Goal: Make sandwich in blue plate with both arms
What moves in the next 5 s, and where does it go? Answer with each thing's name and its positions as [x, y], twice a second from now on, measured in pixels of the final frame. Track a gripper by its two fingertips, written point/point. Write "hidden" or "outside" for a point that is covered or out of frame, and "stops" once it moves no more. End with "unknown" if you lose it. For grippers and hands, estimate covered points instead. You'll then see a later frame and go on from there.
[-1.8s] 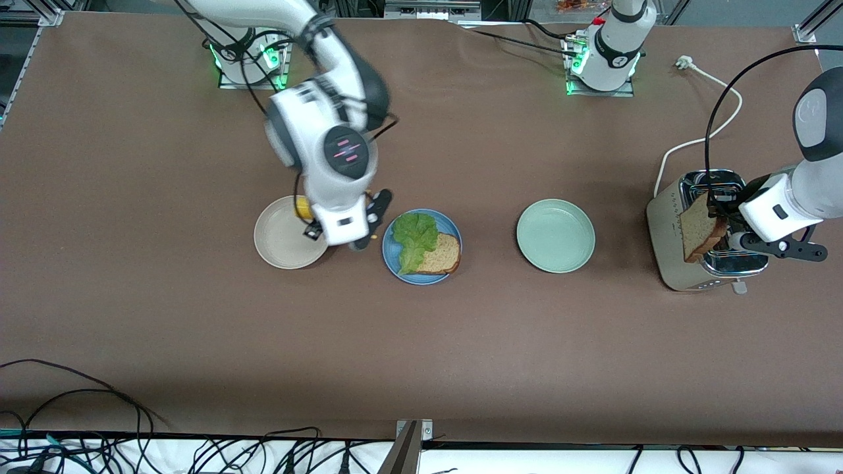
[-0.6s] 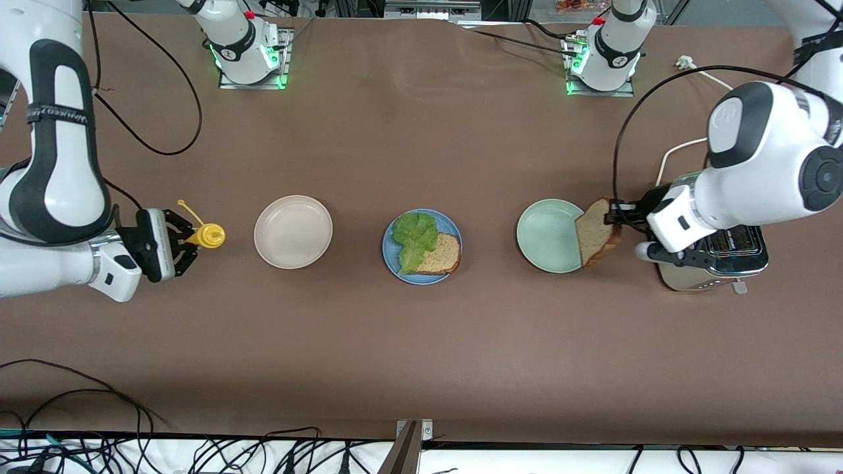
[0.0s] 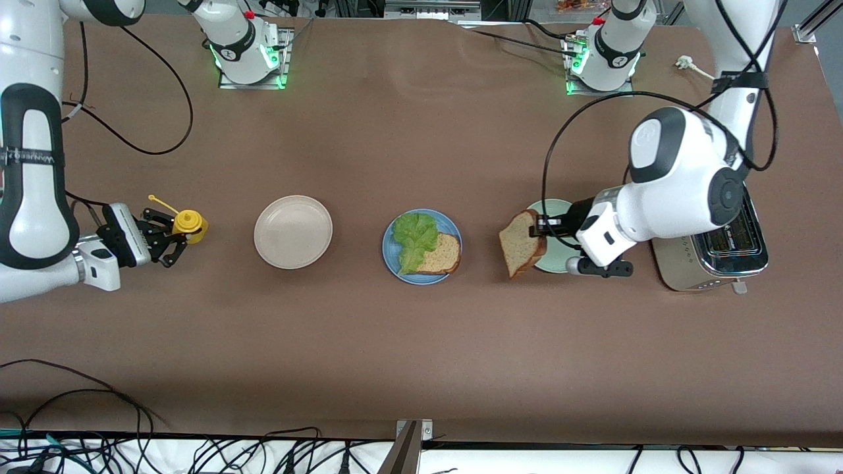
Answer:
yellow mustard bottle: [191, 225] [202, 227] [211, 228] [217, 229] [220, 229] [216, 224] [211, 219] stops
bread slice: [522, 244] [502, 244] [481, 244] [453, 245] [432, 245] [416, 256] [409, 262] [408, 257] [407, 251] stops
robot's left gripper: [529, 232]/[533, 232] [514, 231]/[517, 232] [489, 232]/[492, 232] [453, 231]/[456, 230] [436, 237]/[439, 235] [414, 251]/[417, 249] [409, 255]/[412, 253] [408, 254]/[411, 252] [404, 241]/[407, 239] stops
robot's right gripper: [199, 229]/[198, 227] [215, 229]/[214, 227] [222, 231]/[221, 229] [226, 232]/[225, 231] [231, 232]/[230, 231] [227, 226]/[226, 224] [221, 221]/[220, 219] [217, 221]/[216, 219] [214, 220]/[212, 218] [221, 219]/[219, 217] [227, 225]/[219, 211]

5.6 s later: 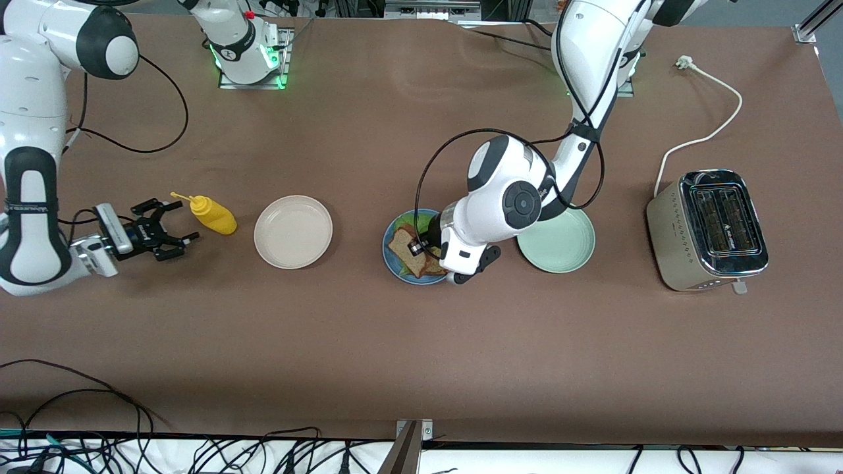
bread slice: [410, 252] [422, 255] [423, 252] [429, 248] stops
robot's left gripper: [412, 243]/[416, 241] [426, 260]/[444, 252] [423, 263]/[454, 249] [439, 255]/[471, 243] [453, 259]/[485, 246] [511, 262]/[547, 248] [587, 247]/[628, 240] [676, 227]/[728, 223] [706, 193]/[761, 190] [702, 165]/[757, 162] [697, 167]/[751, 165]
robot's right gripper: [196, 233]/[180, 204] [166, 235]/[149, 203] [144, 243]/[131, 207] [143, 245]/[132, 206] [141, 244]/[136, 202] [110, 243]/[125, 200] [119, 223]/[156, 194] [91, 190]/[140, 187] [59, 160]/[112, 161] stops

